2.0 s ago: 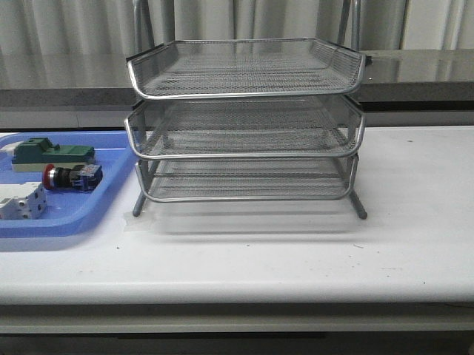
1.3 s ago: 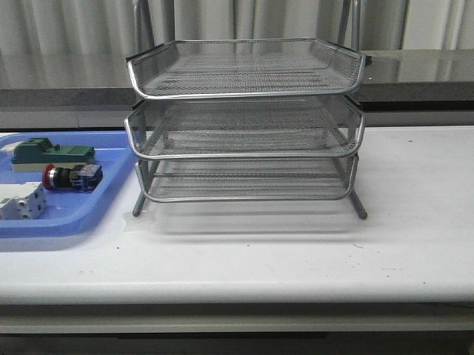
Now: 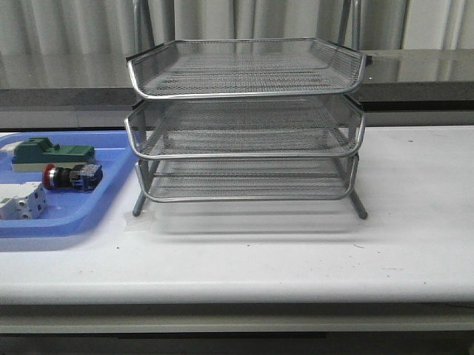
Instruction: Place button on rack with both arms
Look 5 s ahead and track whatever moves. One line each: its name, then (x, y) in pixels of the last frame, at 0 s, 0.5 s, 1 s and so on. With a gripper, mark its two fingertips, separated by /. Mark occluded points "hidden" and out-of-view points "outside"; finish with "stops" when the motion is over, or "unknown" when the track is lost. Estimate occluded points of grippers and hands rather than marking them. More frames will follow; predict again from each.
middle silver mesh tray: (245, 128) (245, 128) (245, 128) (245, 128) (245, 128) (248, 143) (250, 158) (251, 164) stops
robot's right gripper: outside outside (400, 121)/(431, 150) (344, 129)/(368, 154) (339, 148)/(349, 158) (342, 168)/(351, 178) (389, 220)/(400, 232) (400, 214)/(440, 245) (443, 177)/outside outside outside

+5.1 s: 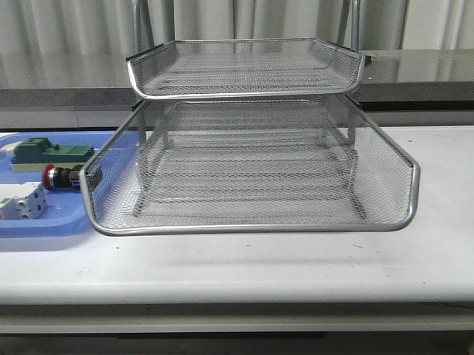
robot's left gripper: outside outside outside outside outside outside outside outside outside (31, 84)/(50, 103) (60, 137)/(68, 158)

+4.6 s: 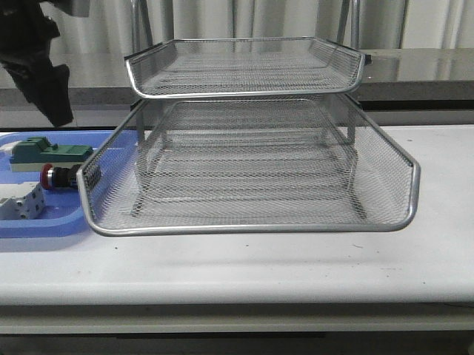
red-capped push button: (73, 177) (73, 177) (73, 177) (73, 177) (73, 177) (71, 177) (68, 154) (44, 110) (15, 60) (54, 36) (162, 62)
robot's left gripper: (42, 99)/(58, 117) (63, 142)/(69, 164) (68, 143)/(72, 167) (71, 154)/(76, 179) (74, 171)/(77, 196) (75, 179)/(77, 192) (71, 159)/(72, 169) (55, 125)/(61, 134) (12, 65)/(19, 74) (39, 11)/(45, 18) (184, 78)/(188, 89)

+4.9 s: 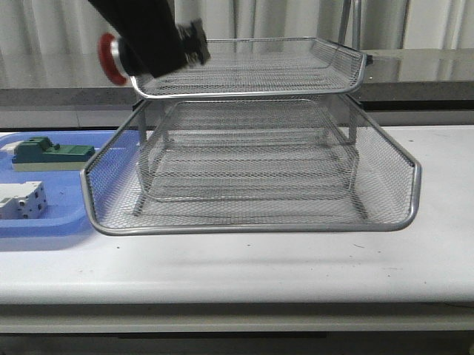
red-capped push button: (154, 51) (192, 108) (216, 143) (219, 149) (222, 156) stops
robot's left gripper: (161, 48)/(165, 57) (225, 143)/(232, 158) (226, 143)/(235, 162) (225, 141)/(235, 163) (216, 116)/(226, 138) outside/(139, 13) outside outside outside outside outside

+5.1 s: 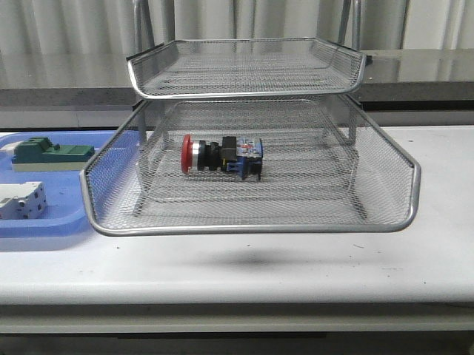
middle silver mesh tray: (249, 166) (249, 166) (249, 166) (249, 166) (248, 154) (247, 139) (247, 134) stops
red-capped push button: (222, 156) (222, 156) (222, 156) (222, 156) (224, 144) (226, 129) (226, 124) stops
robot's right gripper: outside outside (454, 99)/(454, 99) (314, 207)/(314, 207) (270, 274)/(270, 274) (274, 203)/(274, 203) (284, 174)/(284, 174) (298, 104)/(298, 104) outside outside outside

